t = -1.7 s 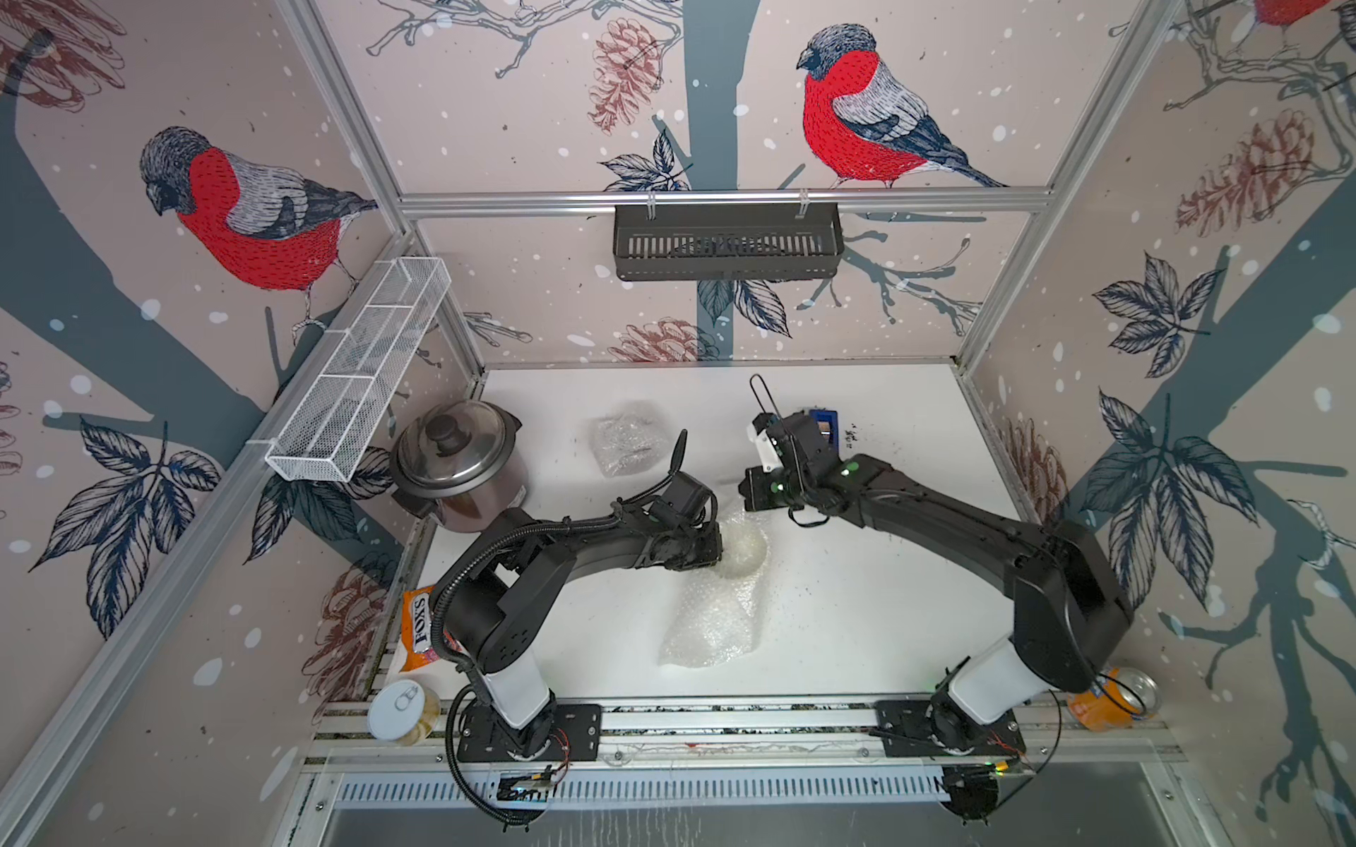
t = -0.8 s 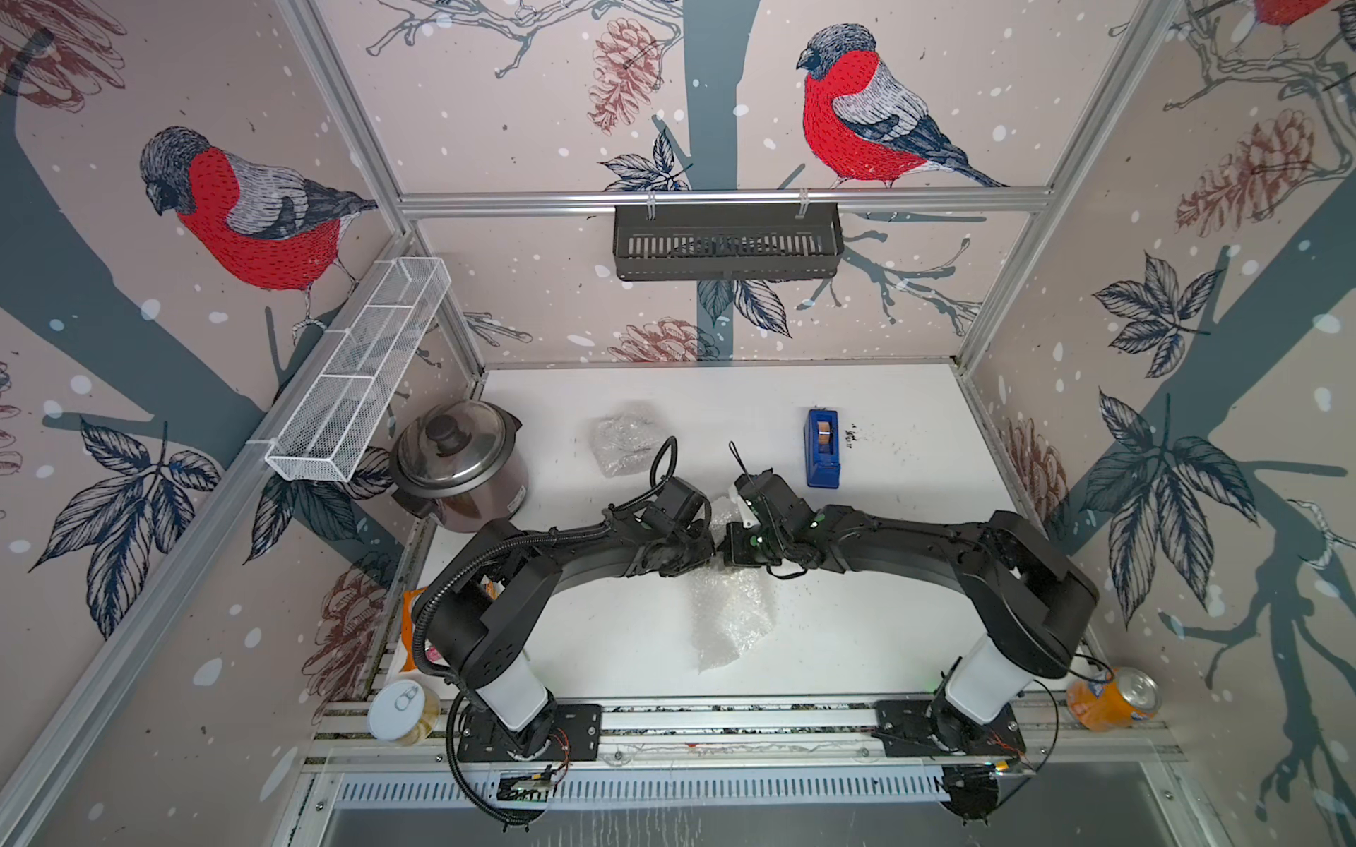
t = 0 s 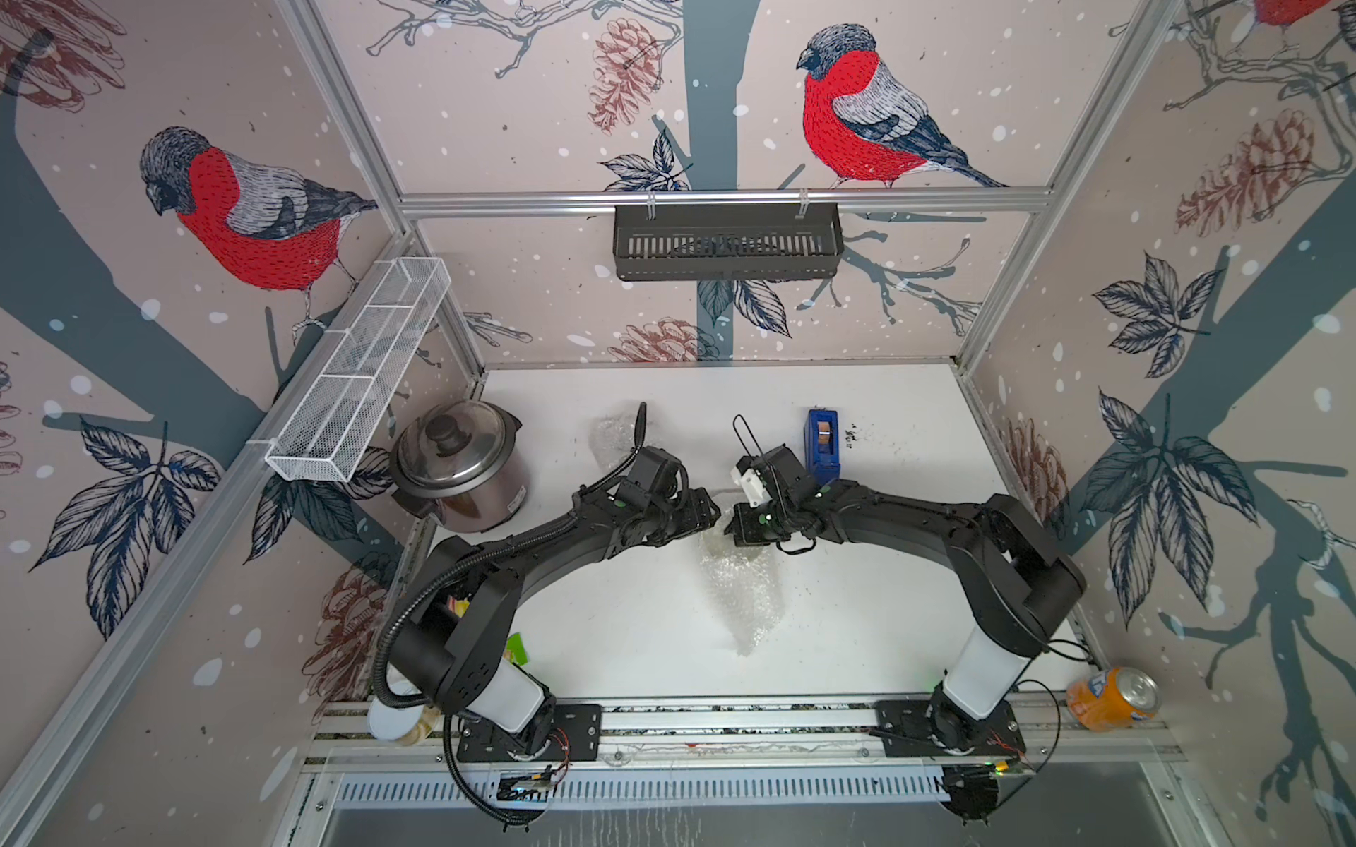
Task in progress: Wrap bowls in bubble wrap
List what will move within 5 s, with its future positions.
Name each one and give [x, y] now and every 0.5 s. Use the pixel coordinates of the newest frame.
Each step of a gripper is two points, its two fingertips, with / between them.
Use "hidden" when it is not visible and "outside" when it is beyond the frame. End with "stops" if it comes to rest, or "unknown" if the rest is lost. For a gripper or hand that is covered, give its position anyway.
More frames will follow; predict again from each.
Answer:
clear bubble wrap sheet: [739, 567] [742, 564] [744, 558] [745, 548] [744, 540] stops
robot's left gripper: [686, 525]/[718, 512] [703, 521]/[724, 514] [706, 523]/[714, 520] [690, 521]/[696, 519] [689, 523]/[694, 521] [699, 522]/[703, 521] [723, 529]/[727, 529] [713, 535]/[734, 535] [704, 539]/[740, 536] [710, 530]/[721, 528] [707, 541]/[715, 539]
robot's right gripper: [725, 535]/[726, 535] [727, 543]/[728, 543] [722, 522]/[747, 519] [752, 582]/[797, 580] [773, 591]/[799, 592] [769, 567]/[771, 567] [738, 512]/[738, 512] [732, 534]/[733, 534] [729, 528]/[729, 528] [725, 523]/[729, 523] [716, 529]/[745, 528]

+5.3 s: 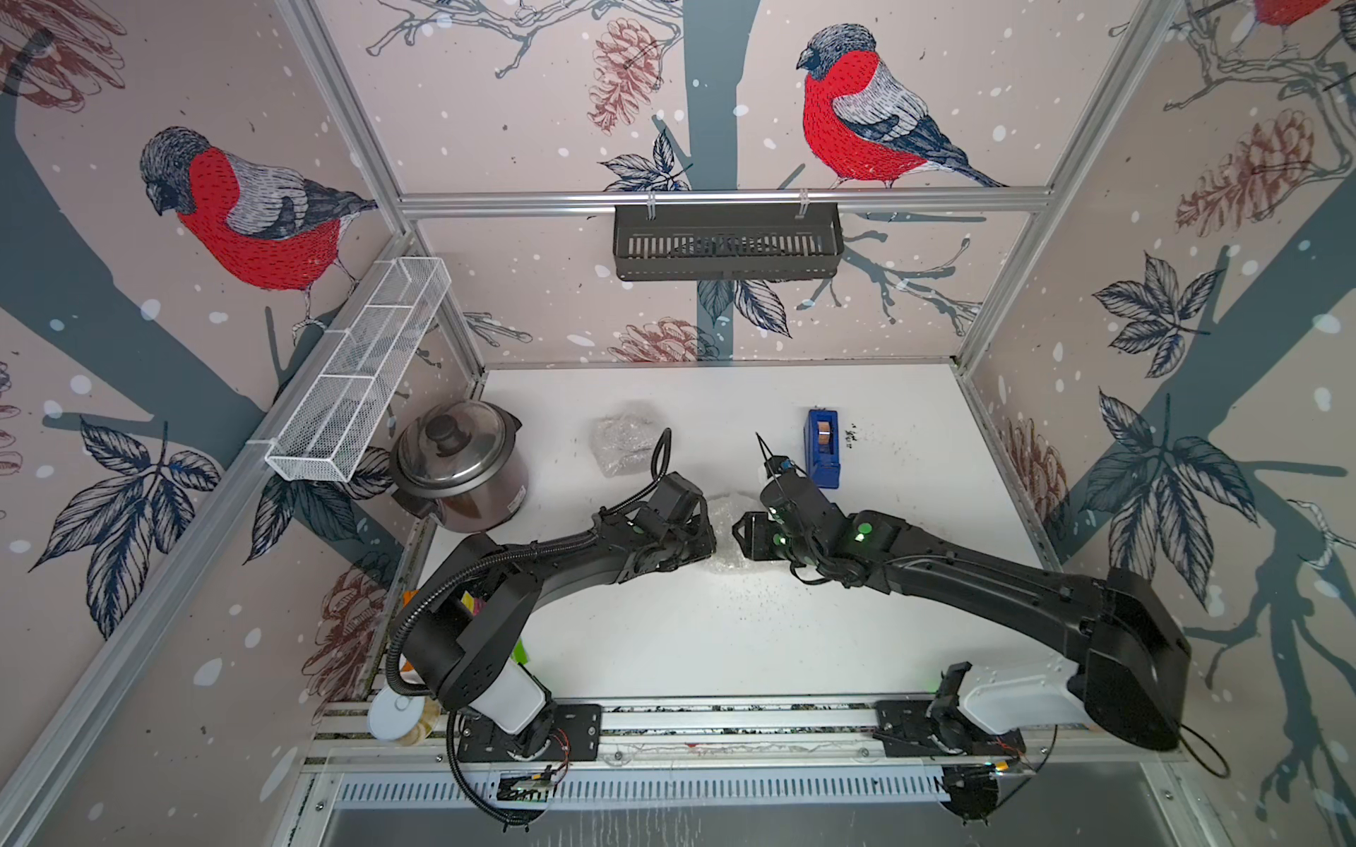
robot's left gripper: [709, 543]/[715, 541] [707, 555]/[713, 552] [694, 528]/[723, 516] [693, 516]/[726, 511] [707, 515]/[719, 514] [708, 537]/[715, 535] [700, 538]/[725, 529] [697, 521]/[728, 515] [703, 520]/[720, 516] [704, 523]/[727, 519] [714, 522]/[720, 521]

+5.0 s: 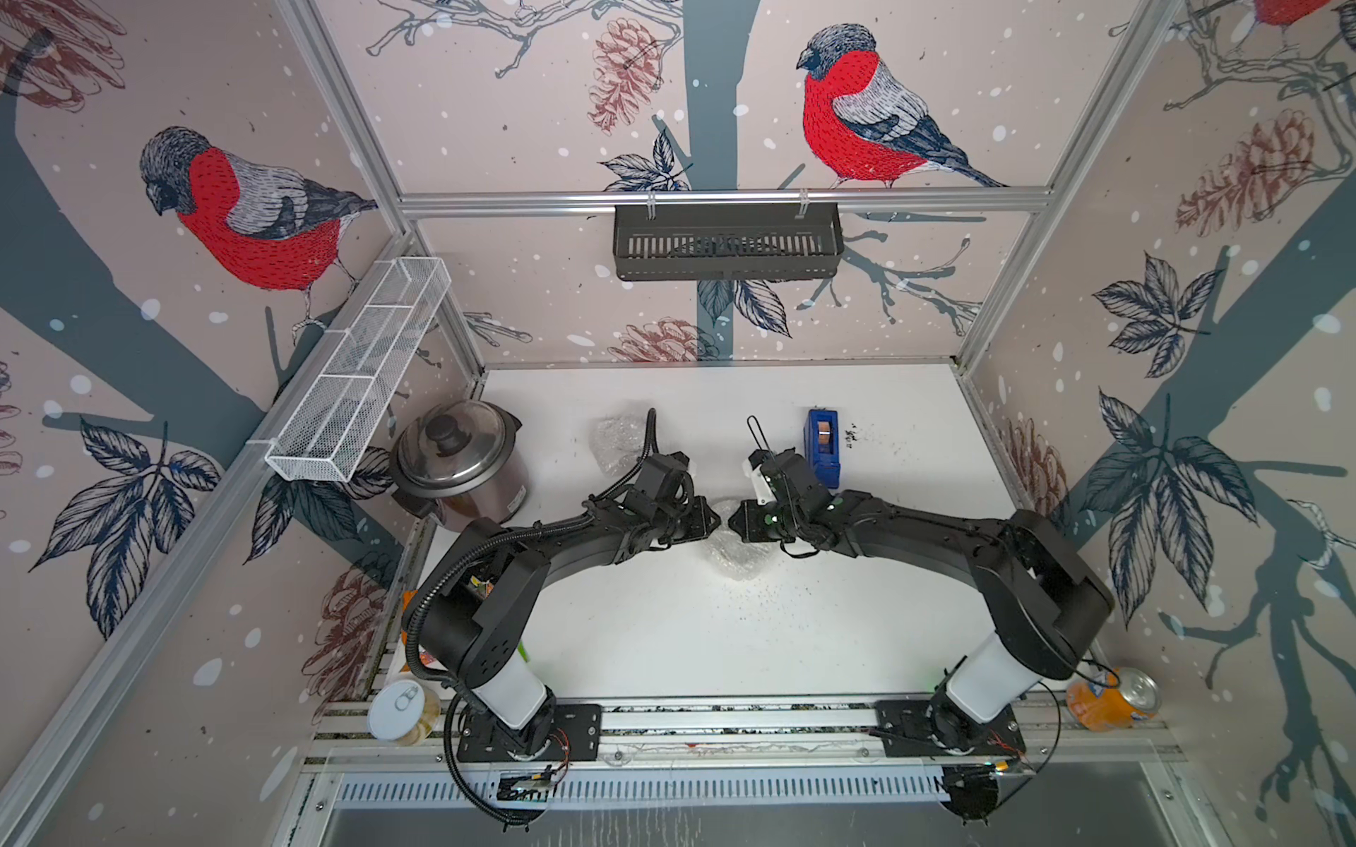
robot's right gripper: [728, 524]/[734, 524] [791, 453]/[816, 459] [833, 441]/[843, 447] [821, 450]/[830, 456] [820, 447]/[825, 451] [820, 448]/[824, 450] [823, 447]/[823, 448] [824, 447]/[825, 448] [824, 446]/[825, 447] [826, 476]/[826, 476] [827, 483]/[827, 483]

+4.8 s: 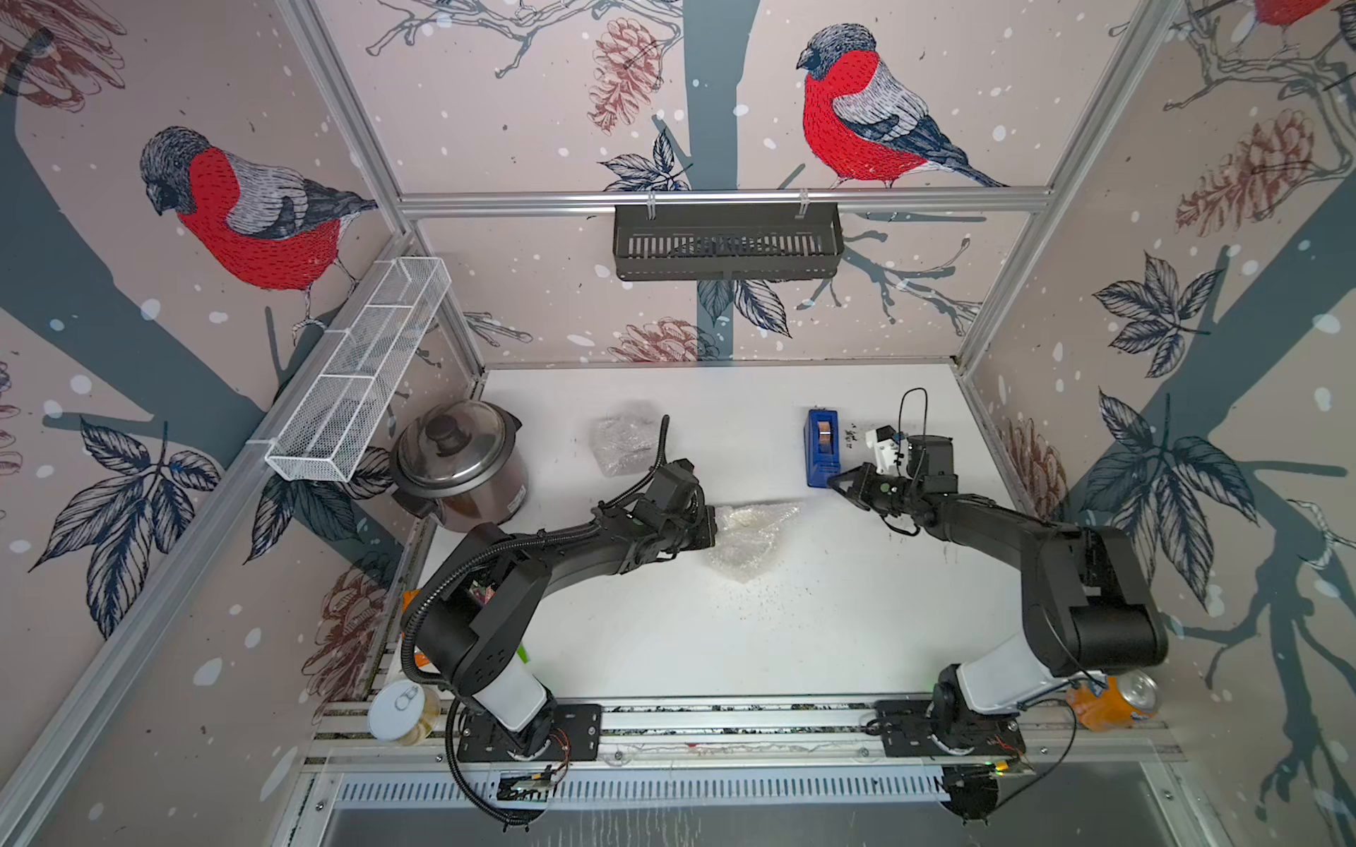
robot's right gripper: [827, 482]/[827, 482] [826, 491]/[827, 491] [834, 489]/[834, 490] [846, 503]/[847, 503] [808, 480]/[809, 480] [732, 538]/[732, 538] [722, 539]/[722, 539] stops

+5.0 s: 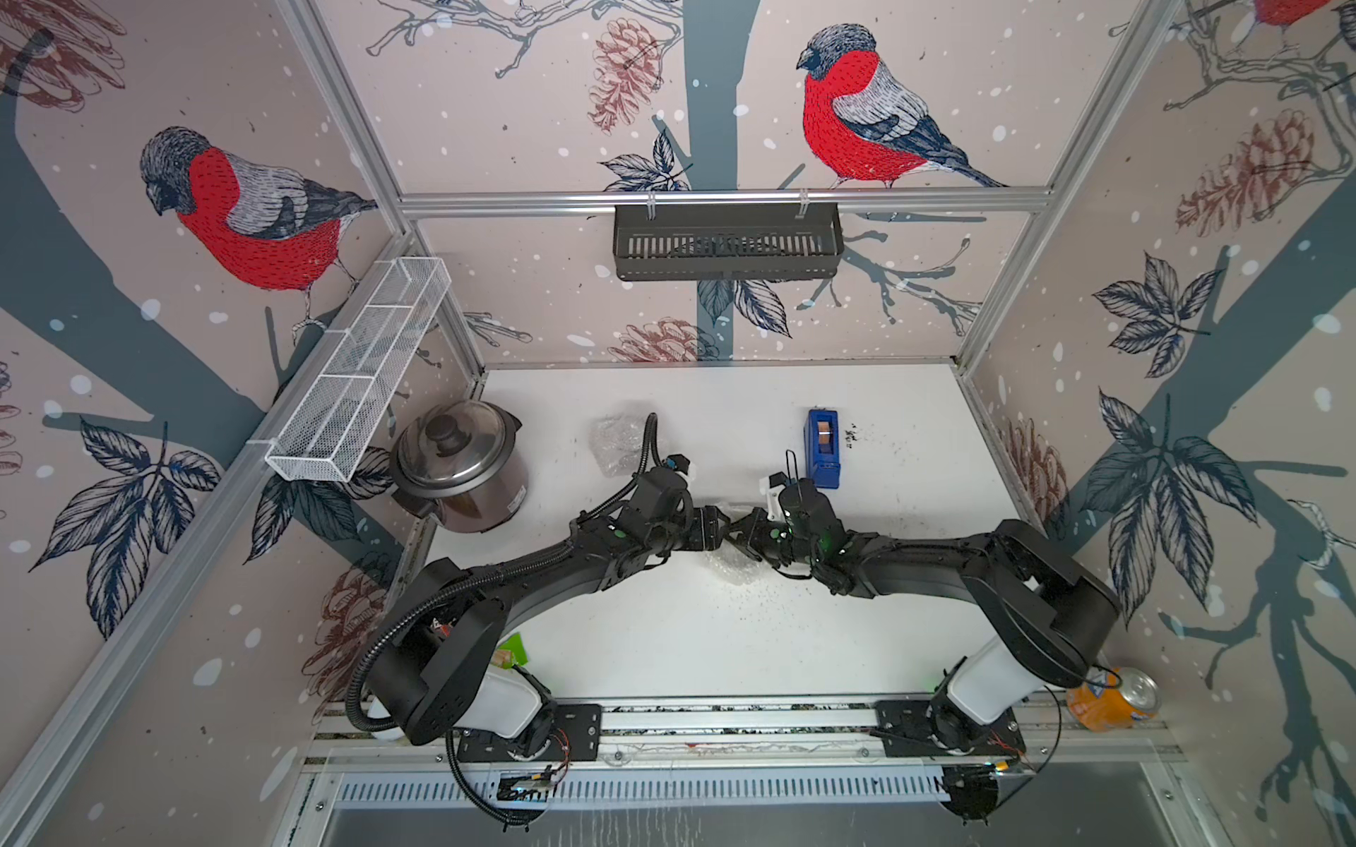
robot's right gripper: [720, 532]/[721, 532] [720, 532]/[721, 533] [718, 531]/[719, 531] [714, 518]/[733, 525] [726, 533]/[727, 533] [723, 519]/[723, 519] [728, 533]/[728, 534] [722, 518]/[723, 518] [720, 516]/[721, 516] [735, 529]/[736, 529] [842, 478]/[877, 490]

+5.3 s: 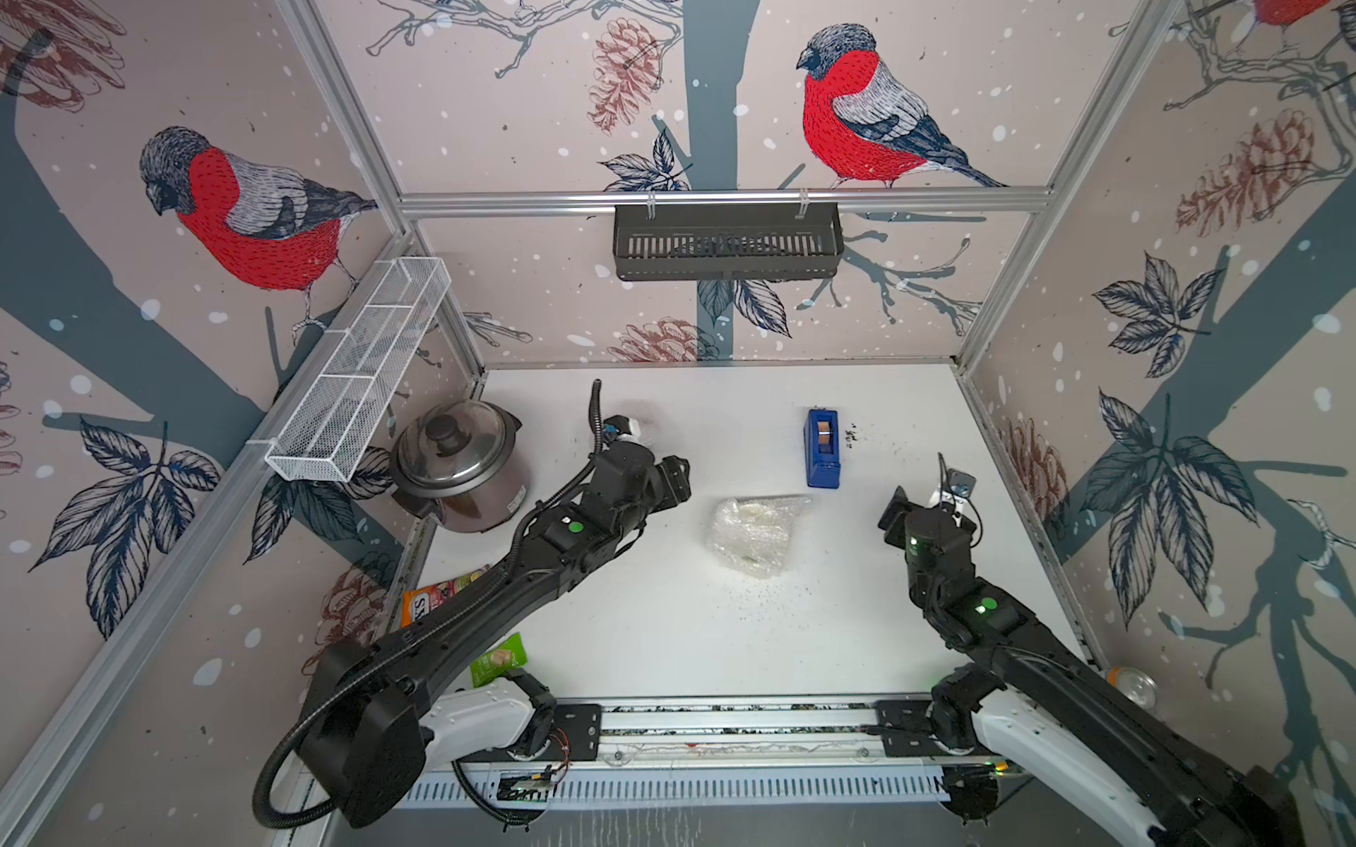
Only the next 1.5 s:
robot's left gripper: [651, 475]/[687, 464] [488, 512]/[539, 482] [515, 495]/[566, 481] [515, 483]/[566, 473]
robot's right gripper: [897, 490]/[943, 506] [990, 503]/[1031, 537] [945, 482]/[1000, 507] [897, 480]/[950, 488]

